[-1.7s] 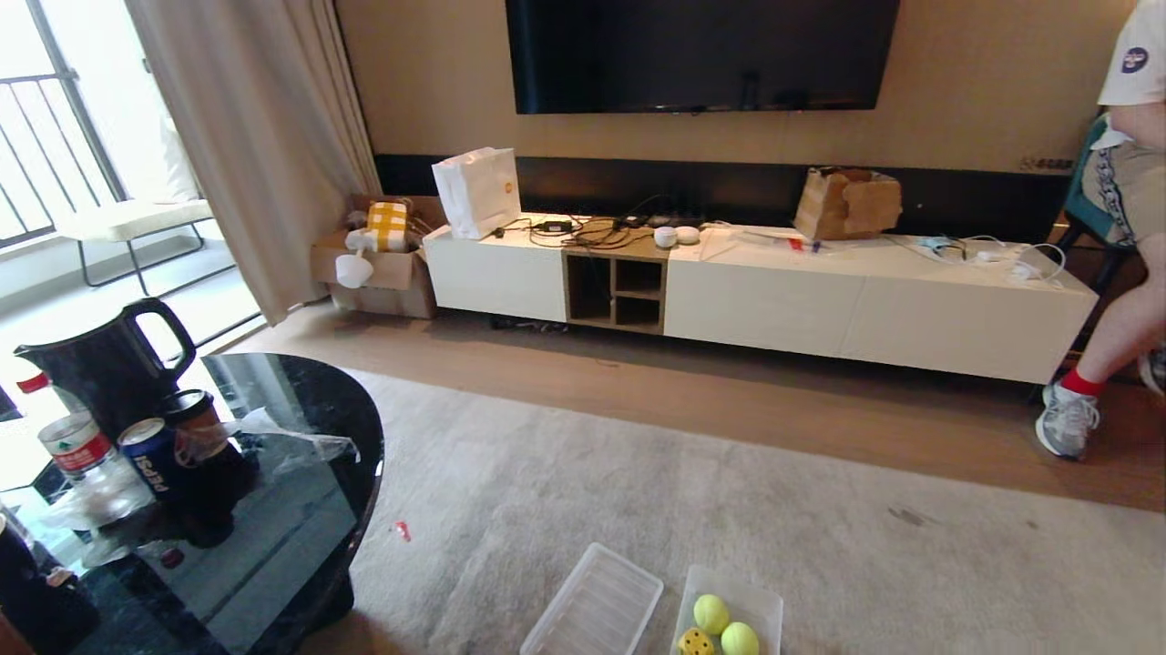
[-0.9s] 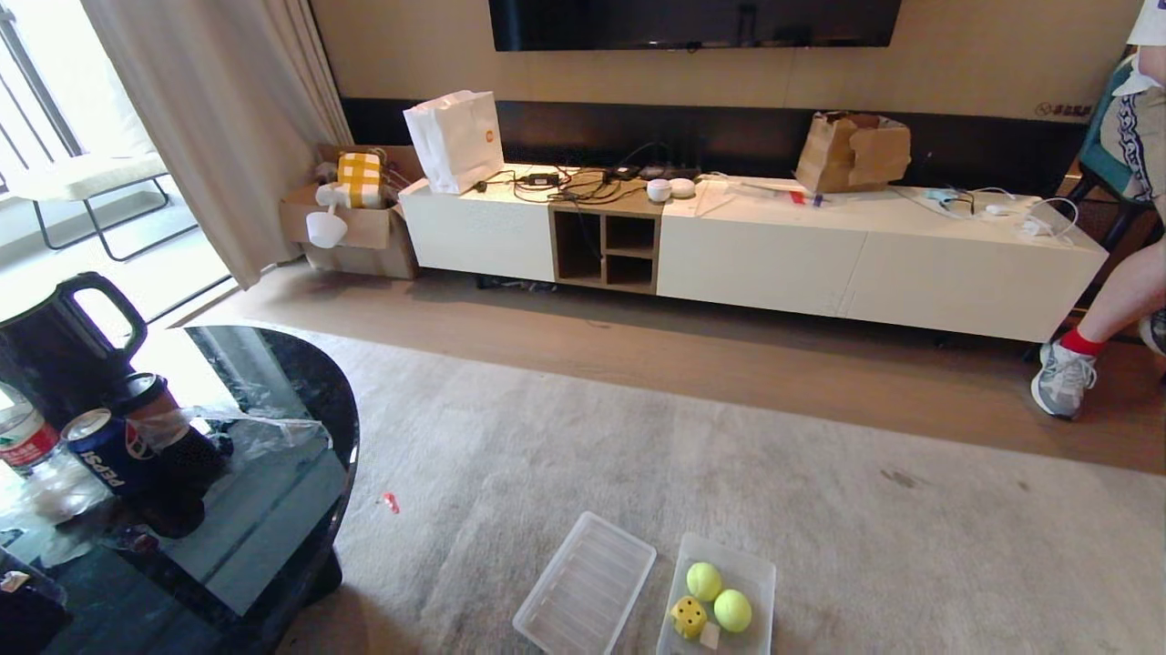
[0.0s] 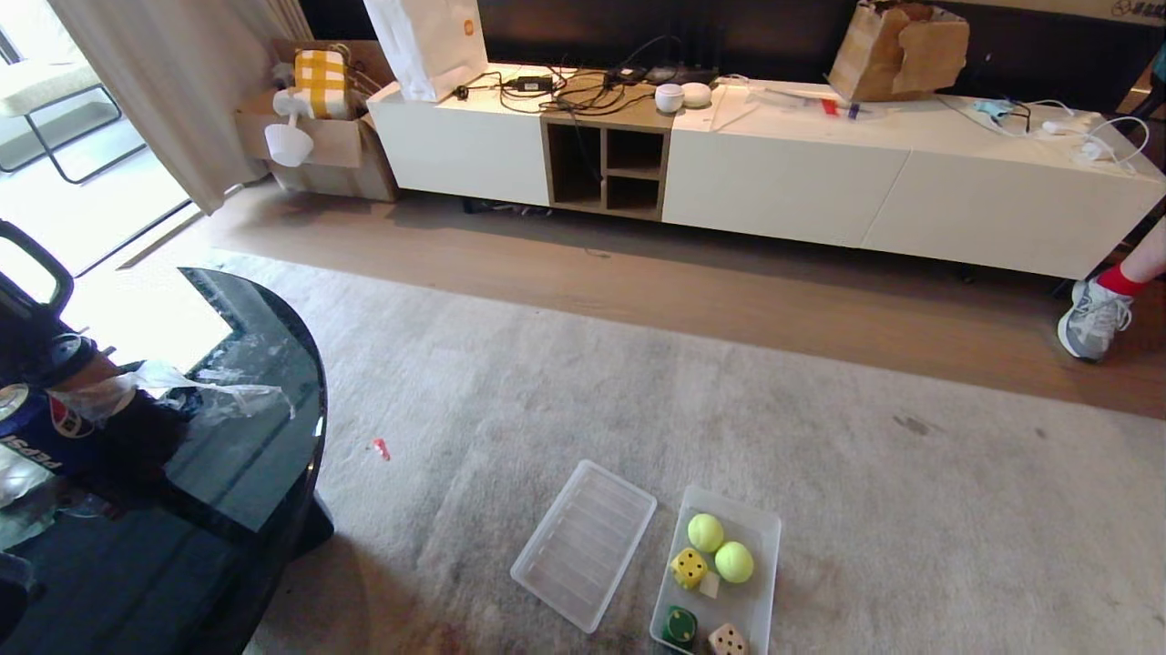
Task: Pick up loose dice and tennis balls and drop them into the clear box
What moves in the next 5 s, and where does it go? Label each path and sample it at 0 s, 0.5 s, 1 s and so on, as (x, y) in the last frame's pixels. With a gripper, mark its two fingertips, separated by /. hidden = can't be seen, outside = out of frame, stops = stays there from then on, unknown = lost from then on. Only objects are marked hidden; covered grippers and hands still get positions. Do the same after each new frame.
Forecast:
tennis ball: (705, 531) (708, 507) (709, 500) (696, 498) (678, 497) (673, 485) (675, 464) (679, 444) (683, 424) (689, 405) (696, 388)
tennis ball: (734, 562) (736, 538) (737, 531) (724, 528) (704, 527) (699, 516) (703, 495) (708, 476) (712, 457) (720, 441) (729, 426)

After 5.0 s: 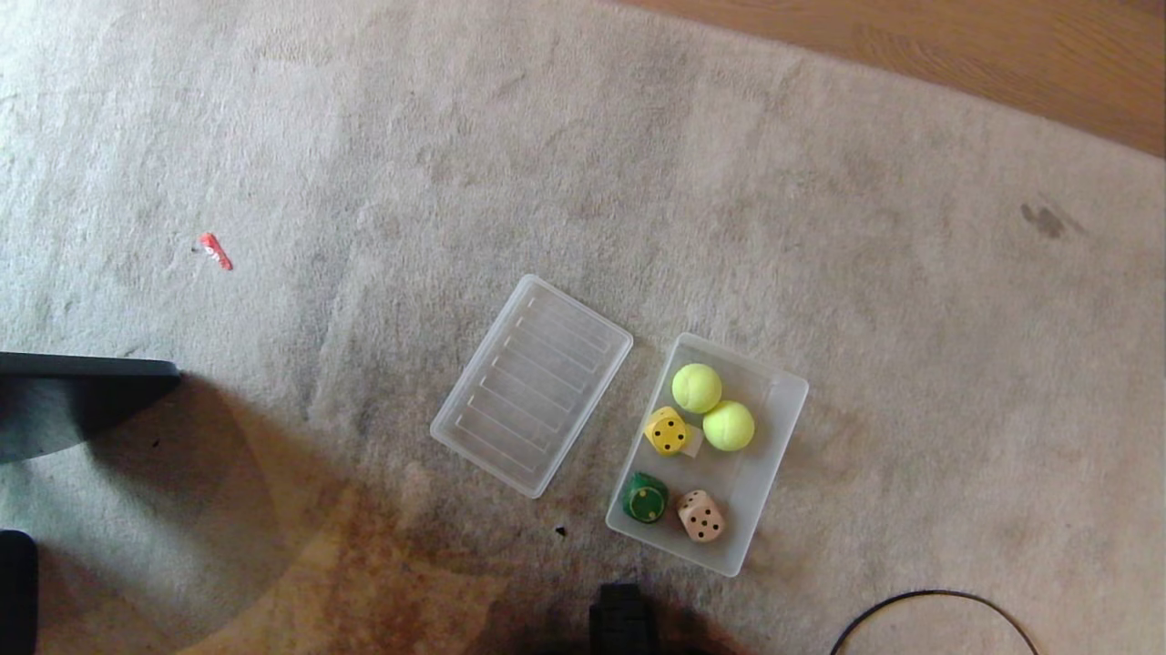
red die: hidden hidden hidden hidden (902, 355) (818, 373) (734, 391) (704, 414) (690, 381) stops
tennis ball: (696, 388) (697, 386) (698, 386) (698, 386) (698, 386) (698, 386) (698, 386) (704, 385) (736, 384) stops
robot's right gripper: outside outside outside (1076, 443)/(1114, 464) (889, 336)/(910, 363) (766, 323)/(782, 349) (713, 379)/(732, 400) (697, 424)/(725, 449) (700, 441)/(739, 472) (741, 447)/(766, 469) (822, 509)/(823, 510)

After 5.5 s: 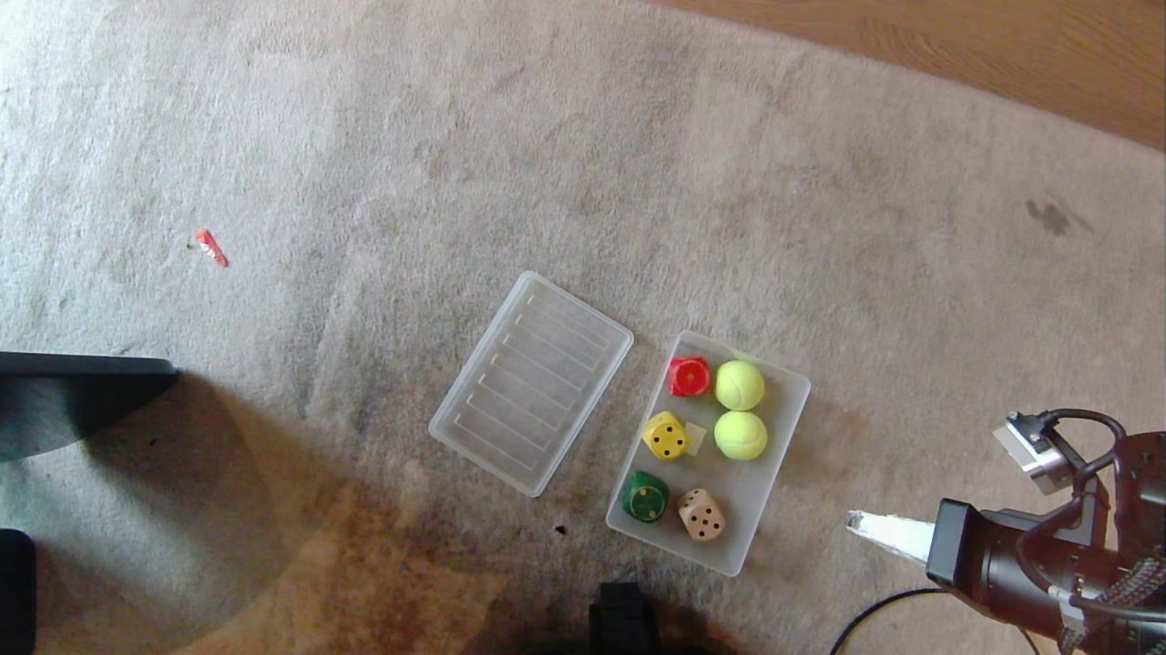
robot's right gripper: (856, 524)/(858, 524) (897, 546)/(899, 546) (966, 572)/(968, 572) (1101, 626)/(1103, 626) outside outside outside outside outside stops

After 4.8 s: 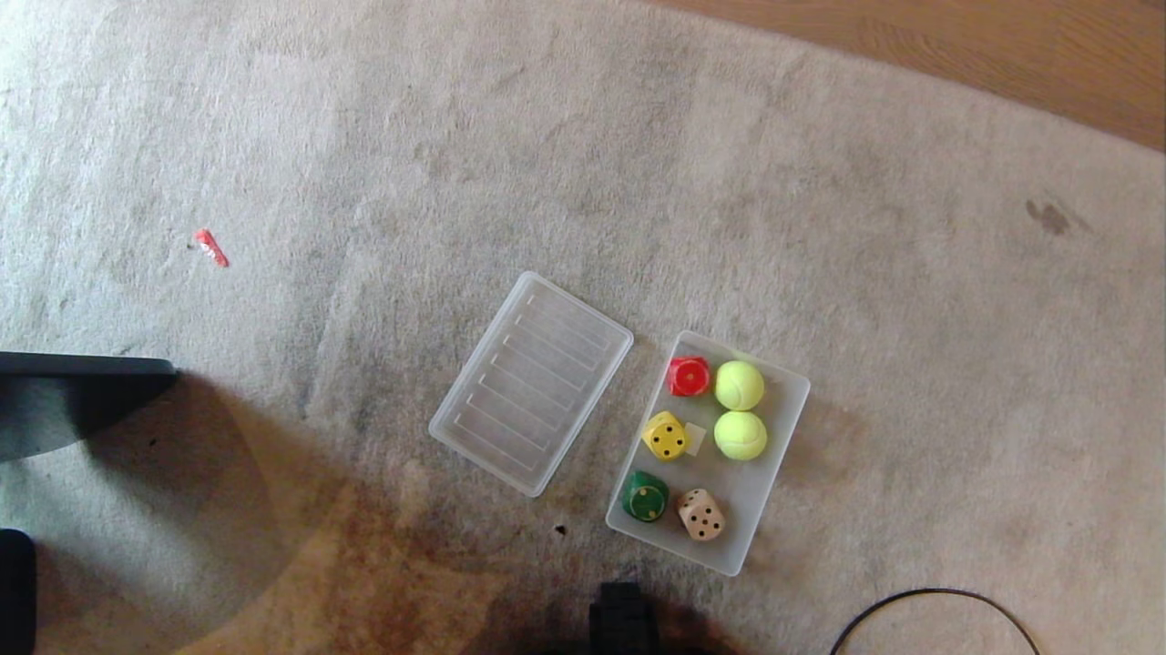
red die: (689, 377) (689, 377) (689, 377) (689, 377) (689, 377) (689, 377) (689, 377) (689, 377) (684, 387) (679, 397) (678, 406)
tennis ball: (740, 384) (740, 384) (740, 384) (740, 384) (740, 384) (740, 384) (740, 384) (740, 384) (733, 394) (727, 405) (723, 415)
tennis ball: (740, 435) (740, 435) (740, 435) (740, 435) (740, 435) (740, 435) (740, 435) (740, 435) (735, 443) (730, 452) (725, 460)

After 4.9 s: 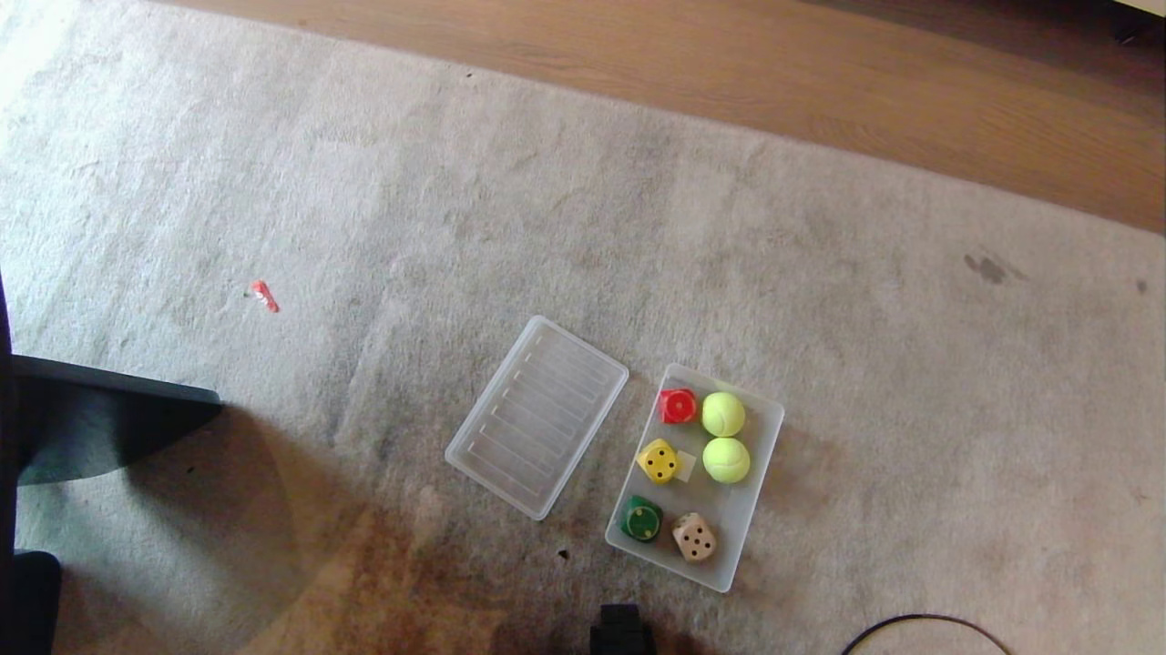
red die: (678, 406) (678, 406) (711, 415) (747, 425) (779, 433) (787, 436) (794, 438) (789, 408) (784, 377) (795, 359) (908, 415)
tennis ball: (723, 415) (723, 415) (756, 428) (791, 441) (823, 454) (831, 457) (840, 460) (834, 428) (828, 397) (839, 379) (946, 445)
tennis ball: (725, 460) (725, 460) (756, 472) (788, 485) (817, 497) (825, 502) (833, 506) (827, 473) (821, 440) (831, 421) (930, 485)

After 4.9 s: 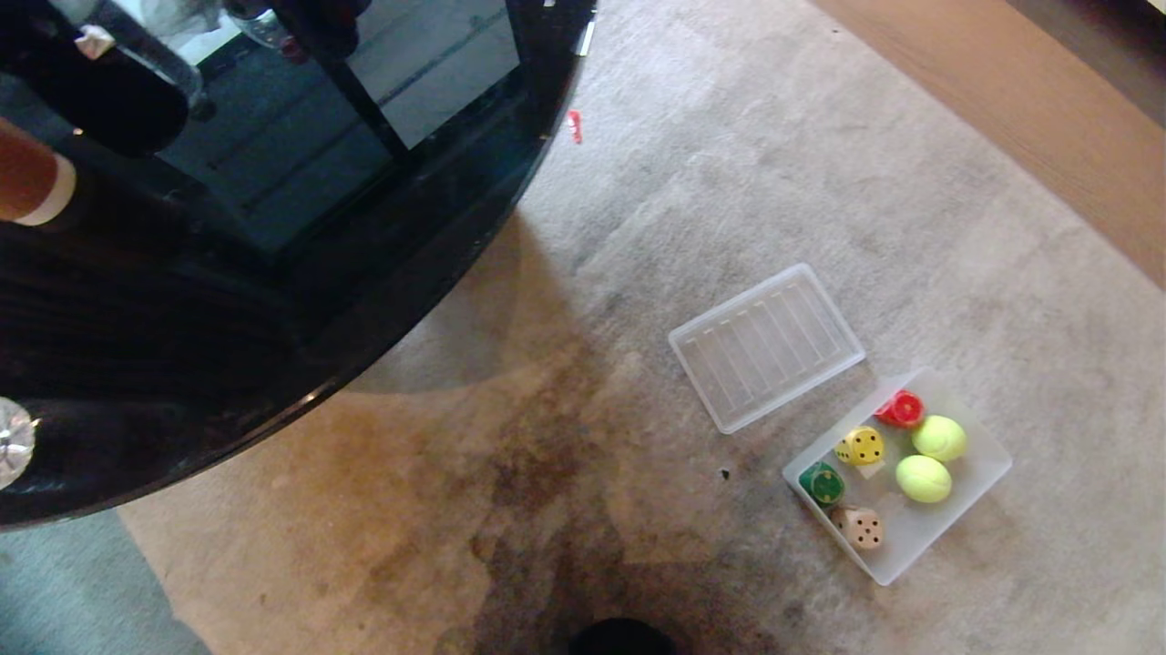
red die: (900, 409) (958, 454) (986, 475) (997, 467) (1016, 454) (1036, 444) (1046, 438) (1046, 438) (1046, 438) (1046, 438) hidden
tennis ball: (938, 438) (993, 488) (1018, 511) (1029, 503) (1046, 491) (1065, 481) (1073, 477) stops
tennis ball: (924, 479) (973, 526) (997, 548) (1005, 539) (1019, 528) (1035, 519) stops
robot's right gripper: outside outside outside outside outside outside outside outside outside (1115, 529)/(1117, 529) (1068, 437)/(1070, 437)

